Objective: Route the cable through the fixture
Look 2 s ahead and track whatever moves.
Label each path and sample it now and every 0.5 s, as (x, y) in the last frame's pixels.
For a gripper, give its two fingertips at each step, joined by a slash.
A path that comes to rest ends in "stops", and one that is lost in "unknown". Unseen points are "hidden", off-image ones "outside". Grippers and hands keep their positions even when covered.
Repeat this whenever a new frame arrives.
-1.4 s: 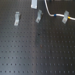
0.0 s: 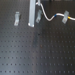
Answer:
white cable: (53, 18) (52, 18) (51, 19) (51, 19) (51, 18)
robot gripper: (39, 5)/(39, 4) (38, 6)/(38, 5) (37, 8)/(37, 7) (37, 9)/(36, 8) (37, 10)/(36, 9)

